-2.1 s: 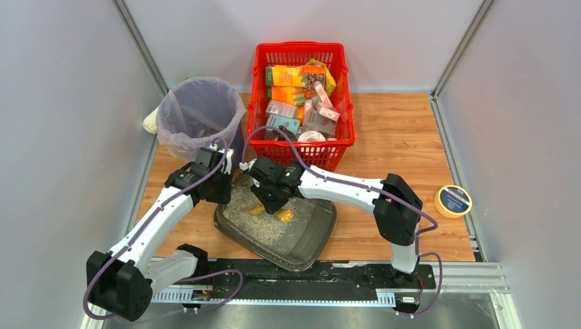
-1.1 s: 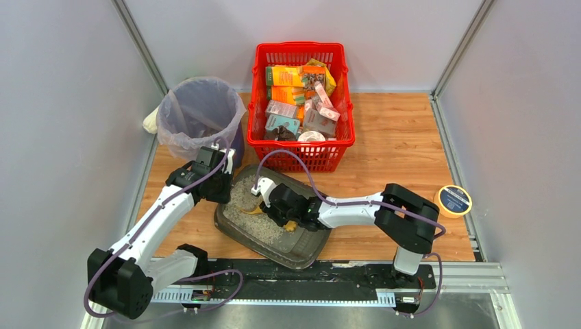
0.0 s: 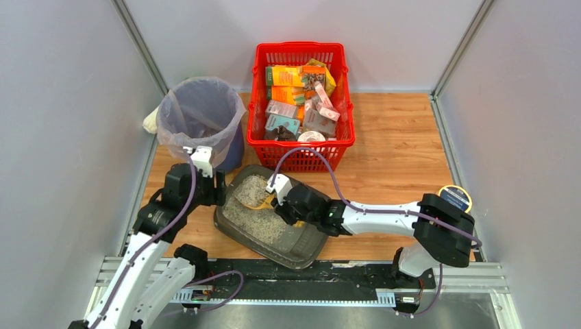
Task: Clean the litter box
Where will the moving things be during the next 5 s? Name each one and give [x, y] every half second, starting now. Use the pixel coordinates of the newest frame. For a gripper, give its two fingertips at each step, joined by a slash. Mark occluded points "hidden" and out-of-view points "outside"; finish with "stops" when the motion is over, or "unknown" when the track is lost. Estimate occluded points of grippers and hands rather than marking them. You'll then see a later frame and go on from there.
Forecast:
yellow slotted litter scoop: [268, 203] [270, 208] [276, 214] [276, 213] [276, 213] [277, 213] [279, 214] [278, 215] [280, 215] [288, 208] [289, 210]
robot's left gripper: [208, 185]/[228, 188] [176, 165]/[202, 165] [157, 157]/[184, 153] [162, 156]/[189, 154] [164, 156]/[191, 154] stops
robot's right gripper: [276, 210]/[278, 207] [280, 219]/[283, 215] [289, 228]/[292, 224] [287, 229]/[290, 225] [287, 228]/[290, 224] [288, 228]/[291, 225] [288, 229]/[291, 225] [288, 231]/[291, 227] [292, 230]/[295, 227] [300, 220]/[303, 217] [302, 222]/[305, 218]

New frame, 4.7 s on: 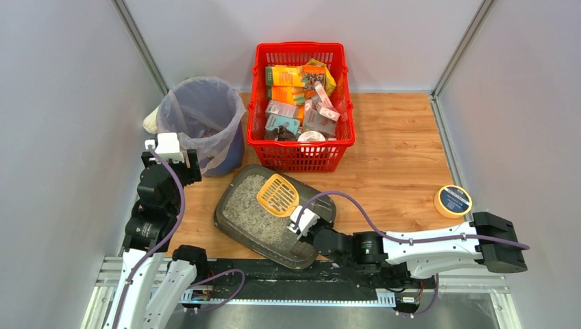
yellow slotted litter scoop: [289, 207] [290, 212] [291, 206] [288, 177] [278, 155] [263, 129] [229, 95] [221, 92] [216, 94] [222, 112] [229, 80]
robot's right gripper: [301, 219]/[304, 216] [303, 225]/[306, 221] [306, 219]/[308, 215] [305, 191]/[307, 187] [288, 168]/[290, 163] [281, 138]/[284, 134] [248, 102]/[250, 98] [242, 96]/[243, 92] [236, 100]/[235, 99] [243, 119]/[242, 118] [245, 89]/[245, 86]

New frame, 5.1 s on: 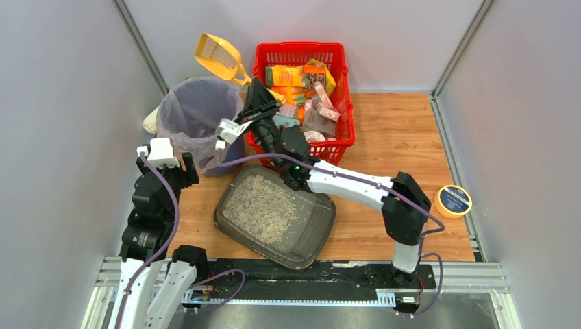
yellow slotted litter scoop: [231, 66] [253, 81] [260, 159] [269, 180] [277, 201] [264, 195] [263, 200] stops
robot's right gripper: [252, 83]/[254, 80] [270, 103]/[274, 99] [278, 171]/[280, 167] [289, 200]/[291, 197] [287, 212]/[290, 209] [273, 206]/[276, 203] [273, 212]/[277, 208] [269, 216]/[282, 201] [277, 201]/[298, 185] [332, 171]/[357, 168] [375, 156]/[401, 162]

